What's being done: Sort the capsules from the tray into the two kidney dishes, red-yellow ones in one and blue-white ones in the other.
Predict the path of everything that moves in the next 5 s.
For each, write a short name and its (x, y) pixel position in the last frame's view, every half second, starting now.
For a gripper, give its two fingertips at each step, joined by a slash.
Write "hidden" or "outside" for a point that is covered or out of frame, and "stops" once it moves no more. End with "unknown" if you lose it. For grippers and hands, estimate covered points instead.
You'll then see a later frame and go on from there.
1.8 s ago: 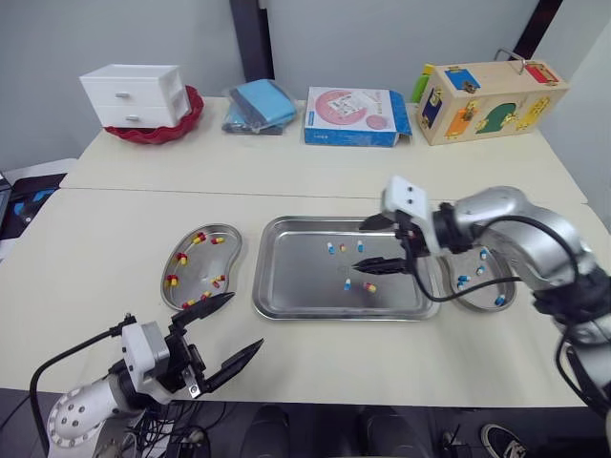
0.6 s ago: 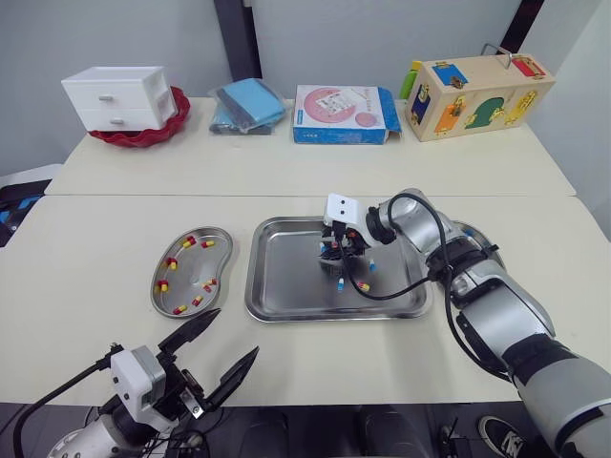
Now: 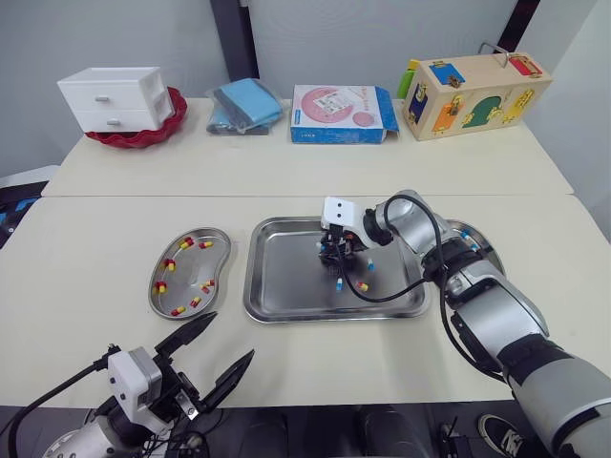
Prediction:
blue-white capsule: (320, 247) (319, 248) (324, 232) (393, 236) (492, 270) (488, 281) (477, 287) stops
left gripper: (218, 311)/(255, 349) (211, 316)/(248, 353) (218, 317)/(252, 358) (242, 316)/(263, 368) (265, 321)/(275, 382) (262, 319)/(273, 378) (251, 317)/(266, 370) (241, 315)/(261, 365) (238, 313)/(259, 361) (234, 313)/(257, 358) (232, 315)/(256, 361)
right gripper: (321, 240)/(319, 256) (319, 245)/(318, 252) (324, 230)/(324, 236) (393, 233)/(393, 239) (492, 265)/(490, 271) (506, 266)/(495, 275) (565, 266)/(539, 289) (590, 269)/(563, 295) (529, 255)/(513, 292) (427, 250)/(421, 293) (353, 258)/(349, 294)

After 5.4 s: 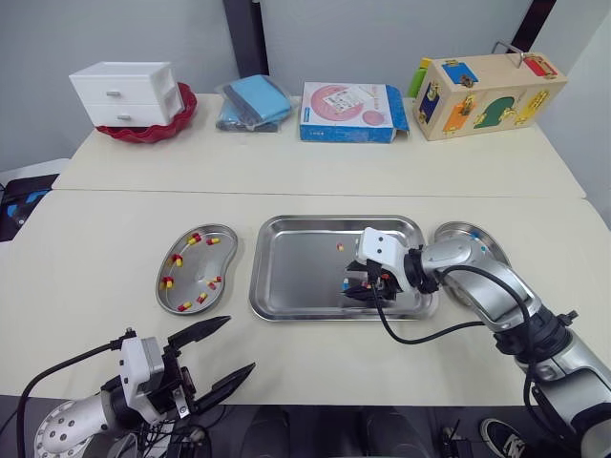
blue-white capsule: (346, 284) (345, 284) (345, 282) (359, 268) (419, 261) (503, 264) (497, 280) (491, 289) (490, 288) (495, 292) (495, 292)
left gripper: (231, 317)/(256, 363) (230, 313)/(255, 360) (230, 315)/(254, 362) (235, 319)/(256, 368) (246, 322)/(263, 375) (259, 325)/(271, 380) (255, 327)/(268, 380) (249, 327)/(264, 378) (233, 314)/(251, 363) (243, 269)/(258, 313) (302, 228)/(310, 269)
right gripper: (346, 268)/(342, 293) (346, 271)/(340, 295) (345, 274)/(341, 290) (358, 261)/(356, 274) (418, 255)/(414, 267) (502, 260)/(495, 269) (552, 261)/(532, 279) (593, 264)/(565, 288) (572, 290)/(549, 320) (485, 327)/(465, 369) (442, 330)/(413, 368)

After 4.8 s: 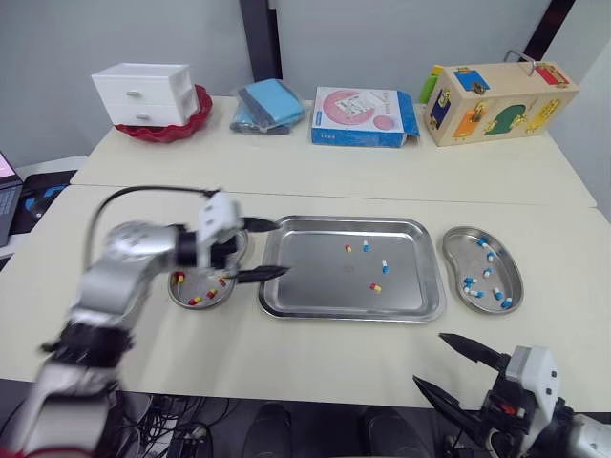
red-yellow capsule: (348, 248) (343, 248) (345, 248) (345, 248) (345, 249) (340, 246) (327, 241) (285, 236) (232, 251) (218, 263) (222, 265)
left gripper: (281, 225)/(290, 269) (333, 232)/(340, 270) (341, 239)/(350, 265) (346, 239)/(352, 259) (346, 241)/(351, 257) (341, 242)/(344, 251) (327, 238)/(330, 245) (285, 233)/(288, 239) (230, 245)/(236, 254) (190, 261)/(203, 279) (155, 273)/(173, 301)
right gripper: (438, 334)/(412, 376) (448, 324)/(413, 356) (440, 323)/(404, 352) (434, 324)/(398, 353) (434, 326)/(398, 355) (431, 329)/(396, 361) (422, 332)/(391, 370) (412, 332)/(389, 378) (403, 332)/(386, 384) (427, 326)/(412, 376) (469, 320)/(454, 364)

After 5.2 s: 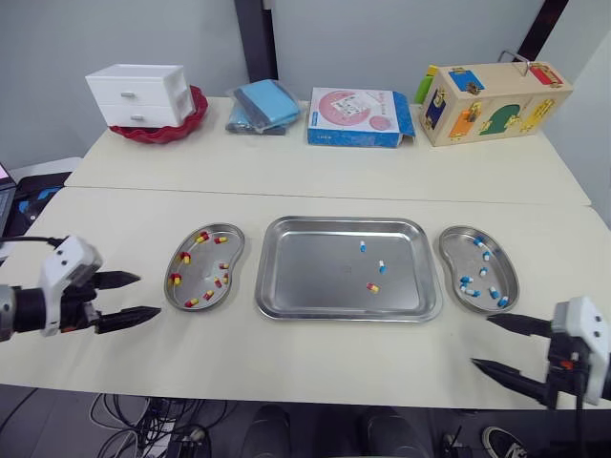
red-yellow capsule: (372, 287) (371, 287) (370, 287) (370, 287) (371, 287) (372, 287) (372, 287) (373, 287) (349, 269) (277, 256) (217, 261)
left gripper: (140, 278)/(161, 310) (109, 292)/(134, 324) (107, 297)/(132, 330) (220, 262)/(231, 303) (317, 245)/(316, 290) (364, 256)/(358, 293) (370, 269)/(367, 292) (377, 283)/(376, 292) (352, 267)/(351, 273) (279, 253)/(278, 259) (217, 257)/(219, 263)
right gripper: (486, 318)/(471, 359) (518, 310)/(502, 347) (532, 309)/(516, 343) (477, 330)/(459, 370) (439, 336)/(416, 376) (431, 325)/(402, 359) (431, 325)/(401, 358) (431, 324)/(399, 357) (424, 334)/(400, 377) (421, 335)/(404, 388) (420, 328)/(406, 380)

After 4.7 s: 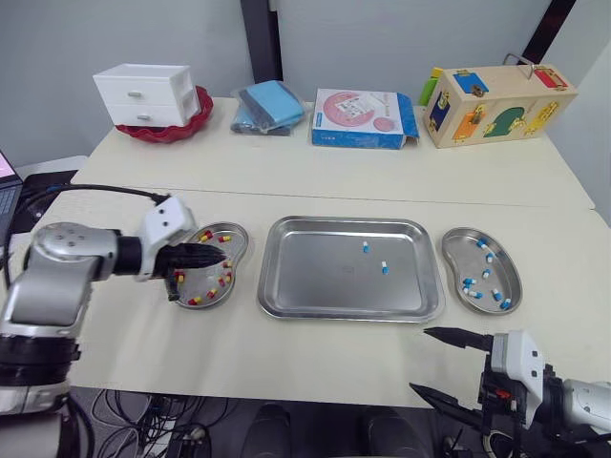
red-yellow capsule: (224, 257) (212, 263) (209, 286) (208, 286) (207, 286) (207, 287) stops
left gripper: (225, 254)/(226, 259) (212, 259)/(215, 266) (203, 247)/(223, 278) (117, 290)/(146, 315) (82, 307)/(116, 329) (125, 307)/(152, 340) (205, 317)/(227, 364) (234, 324)/(261, 371) (230, 324)/(260, 367) stops
right gripper: (423, 330)/(409, 384) (418, 326)/(405, 378) (420, 331)/(406, 382) (501, 313)/(484, 349) (541, 308)/(522, 338) (547, 306)/(528, 335) (499, 265)/(479, 300) (419, 239)/(395, 268) (376, 238)/(351, 260) (357, 236)/(337, 257) (357, 241)/(350, 250)

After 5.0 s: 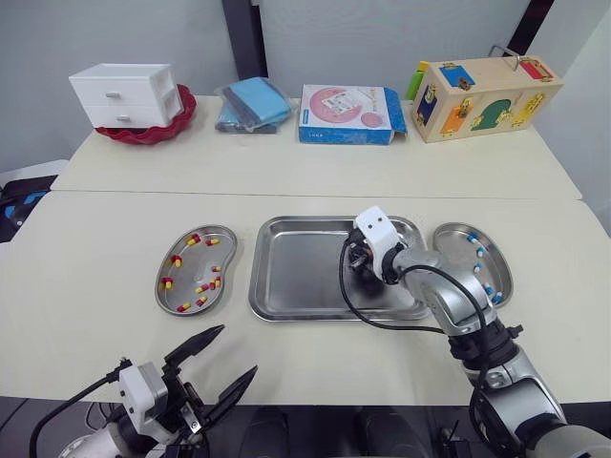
blue-white capsule: (355, 246) (357, 255) (460, 256) (482, 273) (484, 283) (484, 282) (481, 281) hidden hidden hidden hidden
left gripper: (225, 325)/(258, 365) (229, 324)/(259, 368) (254, 329)/(269, 386) (259, 332)/(271, 391) (258, 332)/(271, 391) (257, 332)/(269, 389) (254, 329)/(267, 385) (248, 324)/(263, 378) stops
right gripper: (357, 241)/(350, 250) (360, 248)/(353, 257) (463, 254)/(458, 258) (492, 259)/(479, 266) (533, 260)/(507, 277) (585, 274)/(554, 297) (566, 278)/(539, 304) (454, 253)/(436, 287) (401, 258)/(376, 281) (386, 260)/(369, 274) (385, 261)/(377, 271)

